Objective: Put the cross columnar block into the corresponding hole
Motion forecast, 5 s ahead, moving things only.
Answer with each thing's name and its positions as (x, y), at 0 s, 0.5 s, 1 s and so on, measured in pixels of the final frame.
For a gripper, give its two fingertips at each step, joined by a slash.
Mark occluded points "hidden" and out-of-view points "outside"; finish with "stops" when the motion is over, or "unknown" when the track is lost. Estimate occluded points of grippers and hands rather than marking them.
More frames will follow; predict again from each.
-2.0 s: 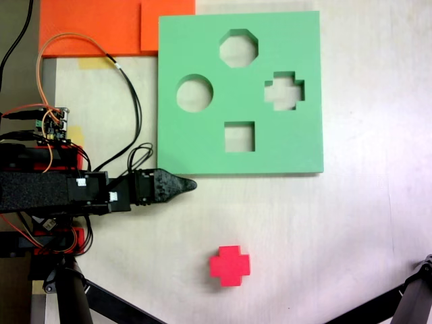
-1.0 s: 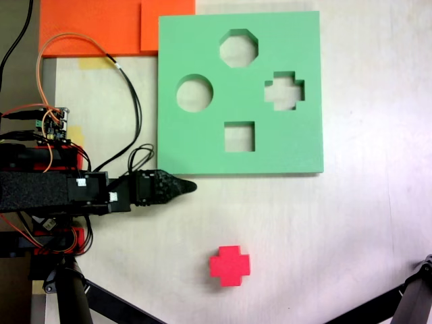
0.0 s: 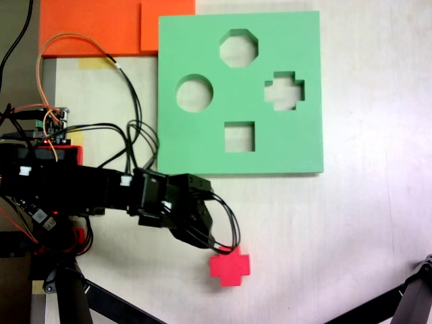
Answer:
red cross-shaped block: (230, 266) (230, 266) (230, 266) (229, 266) (226, 265) (231, 229) (258, 147) (268, 101) (274, 90) (276, 85) (278, 82)
gripper: (223, 243)/(212, 206) (244, 293)/(224, 229) (241, 304)/(223, 242) (234, 289)/(223, 249) (231, 289)/(220, 250) (233, 248)/(226, 208) (281, 151)/(266, 114) (278, 118)/(258, 85) (286, 109)/(268, 75) (289, 101)/(272, 67) (287, 99)/(271, 65)

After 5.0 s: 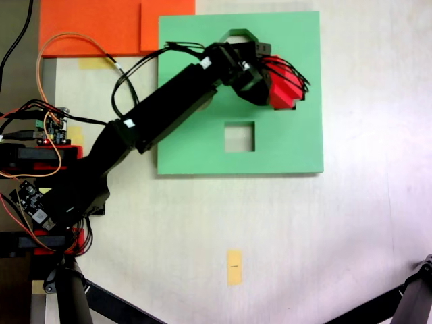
red cross-shaped block: (278, 82) (279, 83) (281, 83) (280, 82) (269, 84) (272, 90) (275, 89) (279, 87) (280, 82) (280, 71) (283, 73)
gripper: (287, 99)/(271, 66) (288, 101)/(272, 69) (292, 103)/(275, 70) (291, 102)/(272, 70) (282, 104)/(264, 69) (286, 107)/(269, 74) (301, 99)/(282, 67) (302, 93)/(280, 63) (305, 91)/(282, 61) (306, 74)/(282, 44) (316, 90)/(292, 59)

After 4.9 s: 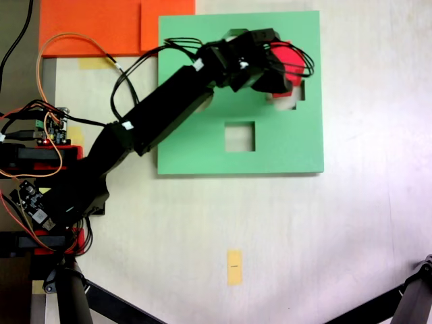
red cross-shaped block: (282, 69) (287, 83) (290, 80) (291, 79) (290, 80) (290, 80) (290, 78) (291, 77) (293, 81) (292, 82) (288, 82)
gripper: (311, 82)/(287, 52) (314, 92)/(290, 62) (319, 86)/(295, 58) (322, 81)/(296, 55) (316, 86)/(292, 58) (317, 87)/(294, 58) (321, 83)/(296, 54) (321, 84)/(297, 54) (325, 91)/(301, 61) (322, 85)/(298, 57) (313, 88)/(289, 60)

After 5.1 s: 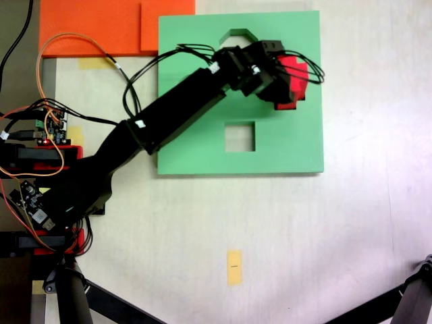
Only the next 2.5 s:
gripper: (305, 94)/(283, 65) (292, 107)/(275, 76) (305, 122)/(272, 75) (237, 105)/(220, 95) (265, 203)/(249, 192) (200, 192)/(182, 193)

